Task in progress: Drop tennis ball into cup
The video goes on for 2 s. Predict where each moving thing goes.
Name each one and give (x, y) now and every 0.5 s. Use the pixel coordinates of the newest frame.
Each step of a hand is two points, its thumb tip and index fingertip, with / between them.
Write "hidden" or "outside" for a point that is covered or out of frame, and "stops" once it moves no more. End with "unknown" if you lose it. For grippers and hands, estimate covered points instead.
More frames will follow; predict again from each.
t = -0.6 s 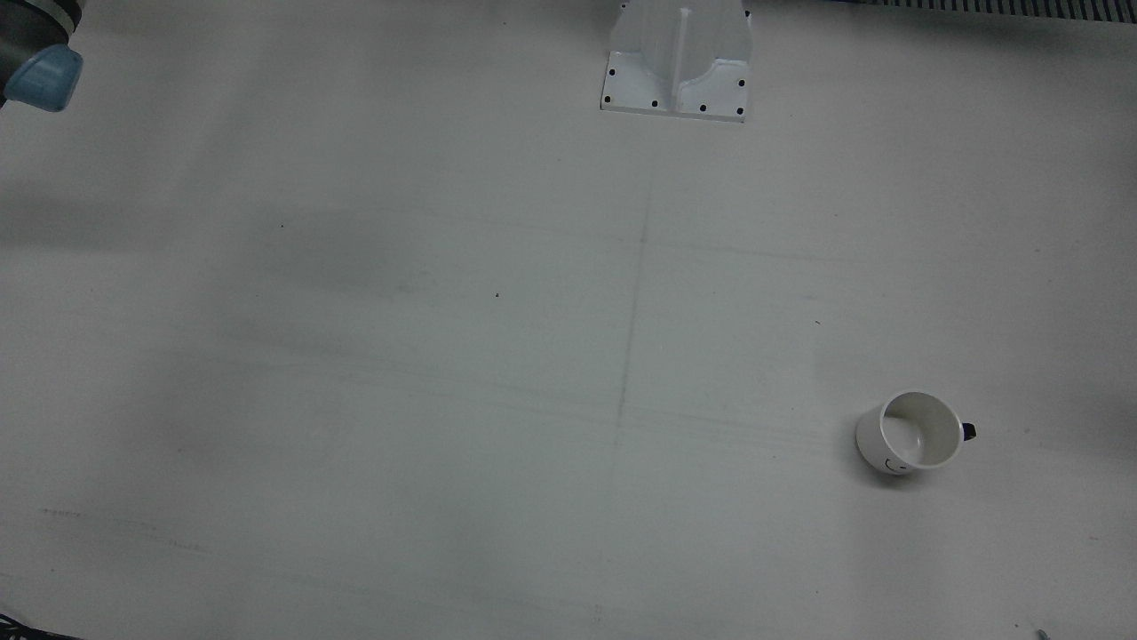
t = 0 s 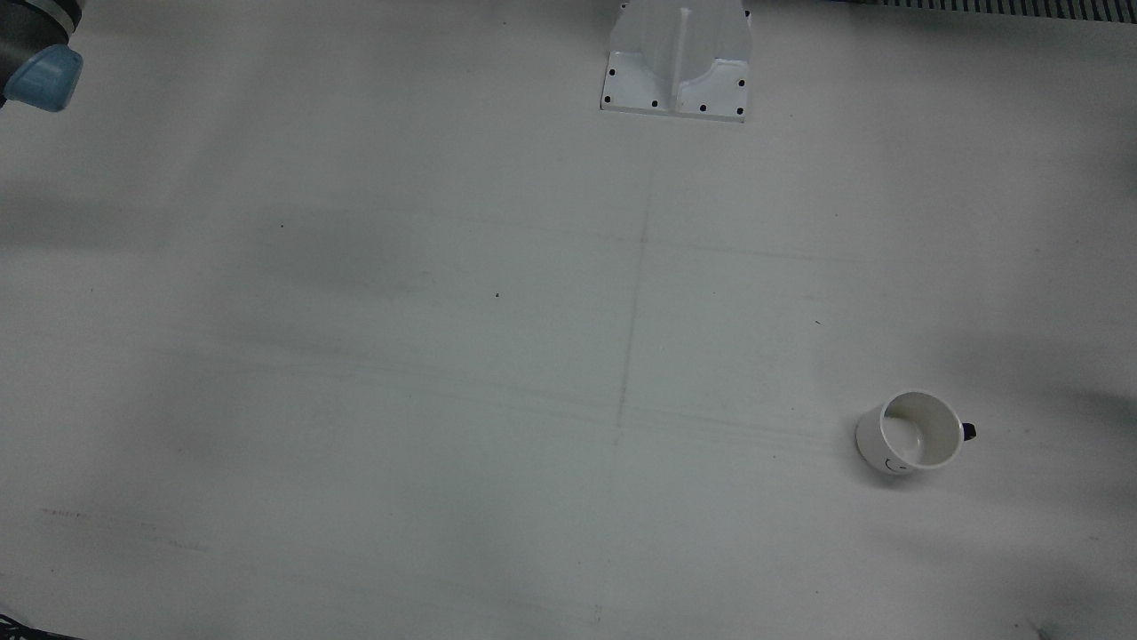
yellow-green tennis ball: hidden hidden (1021, 407) (979, 416) (930, 426)
five-fingered robot hand: outside outside (979, 352)/(922, 450) (963, 341)/(919, 471) (946, 328)/(916, 496)

